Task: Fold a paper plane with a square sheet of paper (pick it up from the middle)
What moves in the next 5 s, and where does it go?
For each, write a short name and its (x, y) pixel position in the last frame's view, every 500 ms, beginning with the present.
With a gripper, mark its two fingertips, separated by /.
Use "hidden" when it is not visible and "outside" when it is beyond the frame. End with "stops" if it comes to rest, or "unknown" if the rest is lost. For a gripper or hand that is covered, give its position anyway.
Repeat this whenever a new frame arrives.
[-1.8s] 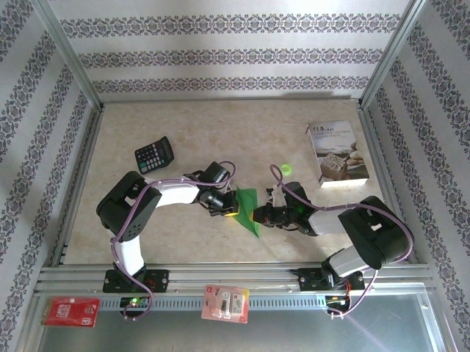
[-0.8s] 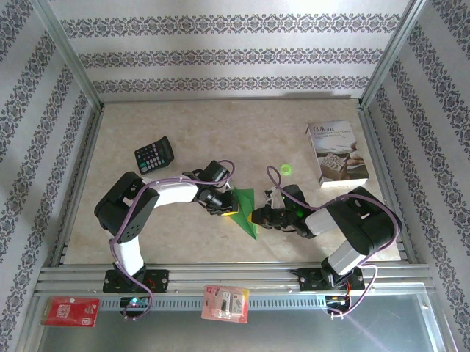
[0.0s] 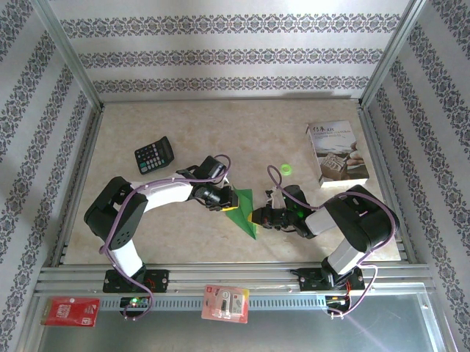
robot's left gripper: (233, 207)/(237, 206) (230, 211)/(230, 211) (230, 213)/(230, 213) (230, 213)/(230, 213) (229, 208)/(232, 207) (239, 206)/(240, 205) (241, 206)/(242, 206) (242, 207)/(243, 206) stops

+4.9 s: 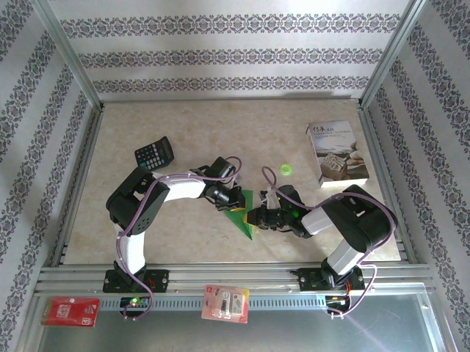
robot's right gripper: (244, 220)/(245, 220) (247, 220)/(248, 221) (248, 228)/(251, 229) stops

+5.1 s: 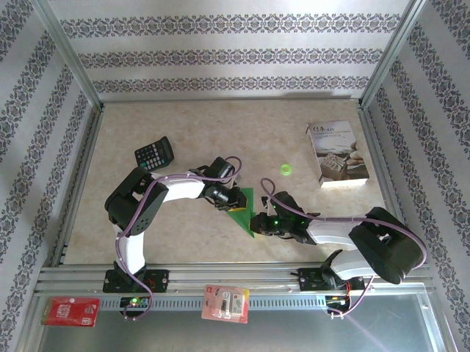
robot's right gripper: (249, 226)/(251, 226) (251, 220)/(254, 221) (244, 216)/(245, 216) (248, 219)/(249, 219) (251, 222)/(251, 222) (251, 222)/(251, 222) (251, 221)/(252, 221) (251, 221)/(252, 222) (249, 217)/(252, 217) (246, 224)/(248, 224) (249, 230)/(250, 230)

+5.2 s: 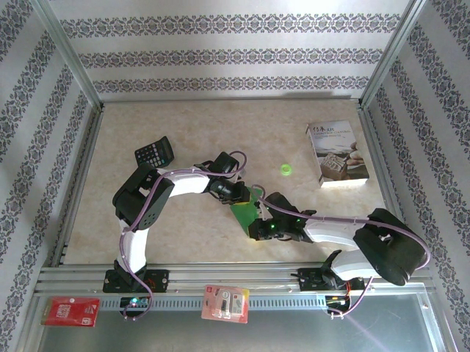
robot's left gripper: (245, 202)/(248, 201) (245, 202)/(248, 202) (245, 202)/(248, 202) (246, 202)/(249, 201) (245, 203)/(247, 203) (250, 215)/(250, 215) (249, 215)/(249, 215) (247, 203)/(247, 203) (243, 192)/(245, 191) (234, 177)/(237, 175) (239, 191)/(244, 189)
robot's right gripper: (249, 234)/(249, 234) (249, 240)/(250, 240) (246, 229)/(247, 229) (249, 232)/(249, 232) (249, 231)/(249, 231) (250, 231)/(250, 231) (250, 232)/(250, 232) (249, 231)/(249, 231) (248, 231)/(248, 231) (250, 232)/(250, 232) (259, 211)/(265, 212)

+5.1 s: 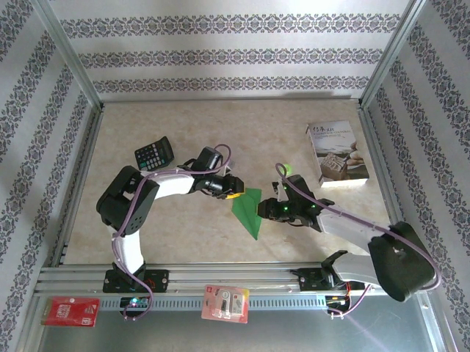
green folded paper: (249, 210) (247, 209) (252, 199) (269, 177) (261, 193) (255, 200) (254, 200) (251, 201) (248, 204) (250, 201) (249, 200)
robot's left gripper: (240, 194)/(245, 192) (239, 198)/(244, 196) (232, 186)/(236, 184) (209, 173)/(214, 170) (191, 177)/(196, 173) (196, 187)/(202, 183) (238, 203)/(240, 202) (242, 200)/(243, 200) (246, 202)/(246, 202) (248, 197)/(249, 197) (246, 192)/(250, 191)
robot's right gripper: (257, 211)/(264, 213) (250, 216)/(256, 217) (252, 210)/(252, 210) (277, 178)/(277, 178) (253, 209)/(254, 208) (242, 205)/(247, 203) (260, 212)/(260, 212) (252, 214)/(252, 214) (249, 215)/(250, 216) (267, 201)/(271, 203) (270, 196)/(276, 199)

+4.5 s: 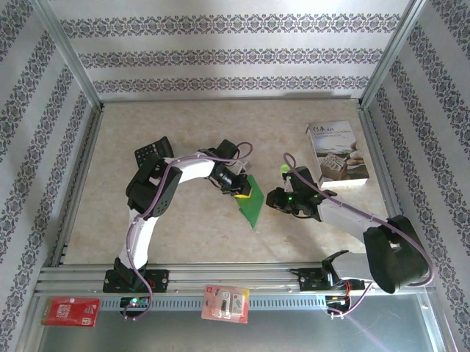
robot's left gripper: (248, 196)/(250, 196) (246, 192)/(250, 192) (251, 216)/(252, 216) (241, 218)/(242, 218) (240, 219)/(241, 219) (237, 214)/(242, 215) (233, 214)/(243, 222) (236, 210)/(245, 220) (237, 209)/(241, 214) (238, 211)/(240, 213) (242, 215)/(242, 215)
robot's right gripper: (267, 201)/(272, 203) (270, 196)/(276, 199) (269, 194)/(276, 198) (259, 195)/(268, 199) (256, 197)/(261, 199) (259, 200)/(259, 200) (257, 201)/(257, 201) (255, 200)/(255, 200) (254, 199)/(255, 199) (254, 200)/(255, 200) (262, 192)/(264, 195)

